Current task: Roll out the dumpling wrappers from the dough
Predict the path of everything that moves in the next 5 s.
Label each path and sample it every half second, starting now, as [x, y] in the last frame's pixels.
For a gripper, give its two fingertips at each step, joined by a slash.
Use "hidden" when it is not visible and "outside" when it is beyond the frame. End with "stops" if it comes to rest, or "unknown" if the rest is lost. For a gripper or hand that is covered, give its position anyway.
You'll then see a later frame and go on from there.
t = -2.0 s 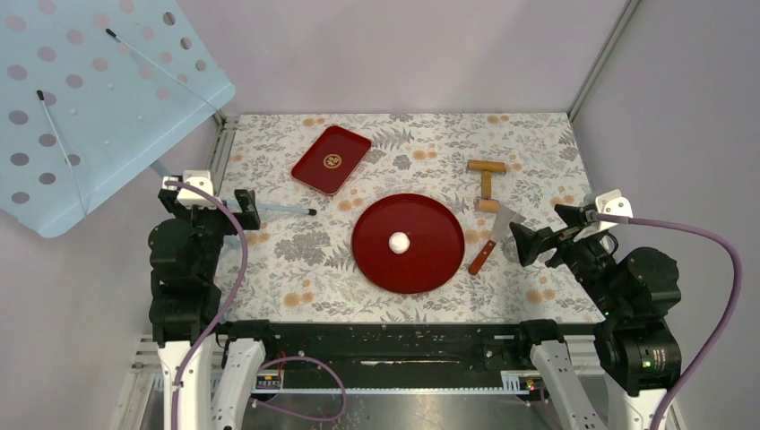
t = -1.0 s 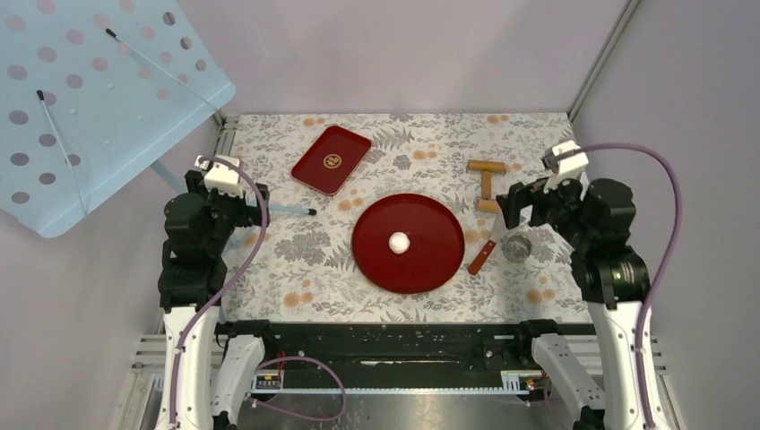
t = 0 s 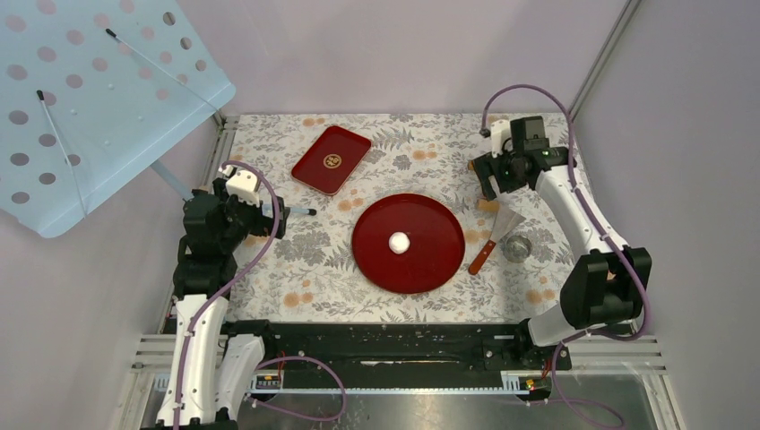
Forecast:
wooden double-ended roller: [487, 184] [487, 184] [487, 184] [487, 184] [487, 184] [487, 184] [487, 182] [485, 172] [460, 170] [443, 188] [439, 199]
robot's left gripper: [252, 196]/[289, 207] [254, 196]/[290, 208] [255, 196]/[290, 208] [256, 197]/[291, 209] [256, 198]/[291, 209] [256, 198]/[291, 209] [256, 198]/[291, 209] [264, 185]/[299, 200] [309, 152]/[337, 176] [390, 174]/[387, 199] [413, 184]/[406, 202]
robot's right gripper: [484, 194]/[511, 181] [497, 245]/[520, 221] [491, 201]/[517, 180] [476, 207]/[491, 184] [480, 216]/[488, 195] [481, 213]/[484, 201] [484, 210]/[486, 203] [485, 185]/[490, 176] [458, 183]/[465, 175] [443, 218]/[440, 209] [450, 224]/[445, 215]

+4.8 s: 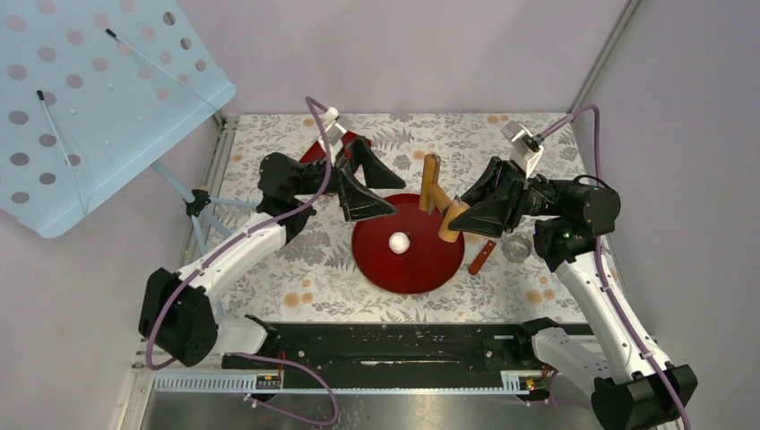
wooden double-ended roller: [439, 198] [437, 201] [427, 206] [419, 202] [412, 194] [405, 188] stops
robot's left gripper: [405, 183]/[398, 207] [431, 174]/[419, 184] [443, 188]/[430, 196] [432, 186]/[426, 190] [417, 173]/[414, 174] [411, 172]/[408, 173] stops
robot's right gripper: [448, 223]/[444, 214] [450, 226]/[445, 217] [446, 226]/[441, 217] [448, 223]/[444, 215] [440, 190]/[442, 179] [431, 193]/[438, 185] [420, 193]/[420, 186] [418, 201]/[416, 196] [417, 196]/[415, 194] stops

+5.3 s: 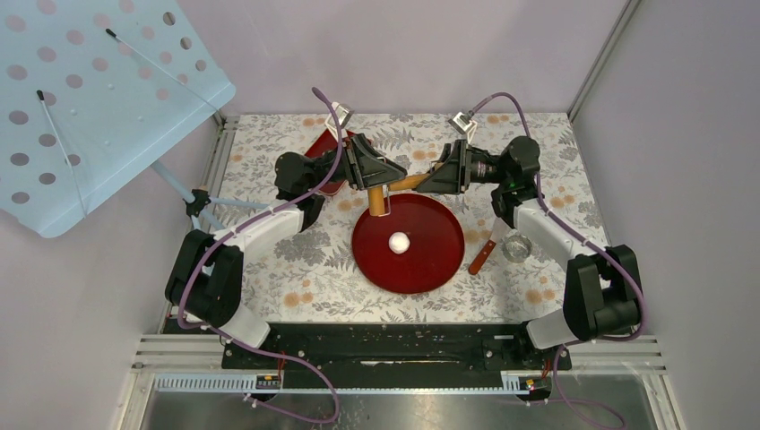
wooden double-ended roller: [403, 184] [404, 186] [404, 190] [401, 189] [405, 198] [417, 220] hidden hidden hidden [404, 244] [404, 246]
robot's left gripper: [408, 172]/[406, 174] [408, 173]/[407, 175] [409, 177]/[407, 179] [405, 176]/[403, 179] [403, 164]/[396, 172] [346, 134]/[366, 145] [343, 204]/[368, 215] [351, 209]/[374, 222] [363, 217]/[370, 220] stops
robot's right gripper: [415, 188]/[411, 187] [415, 188]/[412, 182] [413, 193]/[411, 188] [411, 190]/[410, 188] [410, 193]/[412, 189] [433, 222]/[438, 212] [424, 227]/[426, 216] [412, 236]/[412, 225] [408, 234]/[408, 223] [408, 244]/[406, 233] [411, 250]/[408, 240]

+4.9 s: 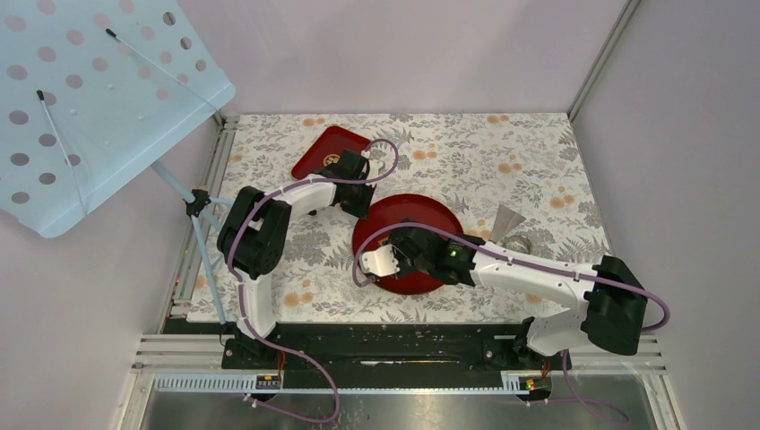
robot's right gripper: [410, 248]/[407, 238] [412, 250]/[409, 241] [415, 253]/[412, 244] [416, 255]/[413, 245] [420, 259]/[417, 249] [424, 262]/[421, 252] [427, 264]/[423, 254] [429, 267]/[426, 257] [432, 269]/[429, 259] [432, 265]/[429, 255] [419, 250]/[417, 240]

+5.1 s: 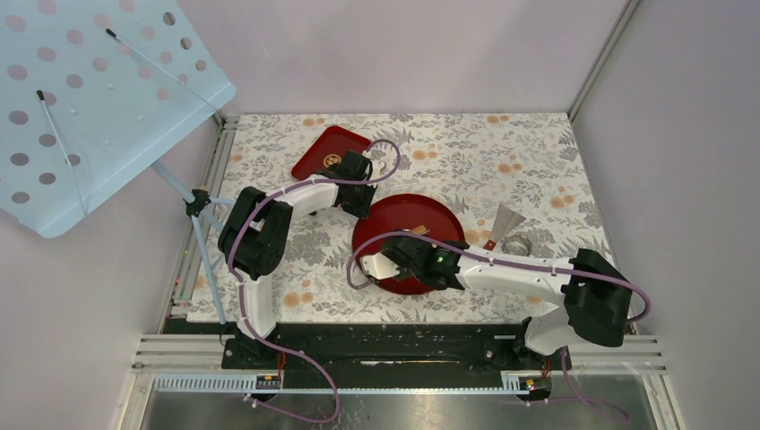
robot's right gripper: [418, 249]/[416, 239] [419, 250]/[416, 240] [419, 256]/[418, 245] [415, 250]/[417, 240] [420, 245]/[421, 235] [430, 245]/[430, 234] [433, 245]/[433, 235] [427, 247]/[427, 237] [423, 251]/[424, 240] [415, 253]/[417, 243] [414, 250]/[417, 241]

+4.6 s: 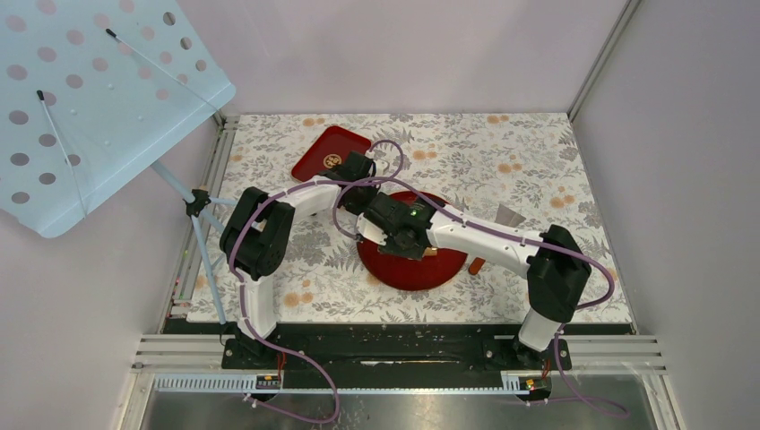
wooden double-ended roller: [414, 240] [407, 241] [396, 235] [411, 230] [423, 226] [430, 216] [435, 212] [432, 228] [431, 234] [424, 235] [417, 236]
robot's right gripper: [414, 253]/[416, 243] [410, 250]/[413, 240] [395, 237]/[400, 229] [412, 220]/[419, 217] [426, 221]/[433, 219] [431, 215]/[439, 215] [437, 199]/[445, 200] [437, 228]/[445, 230] [435, 226]/[443, 229] [427, 227]/[435, 230] [420, 228]/[428, 230]

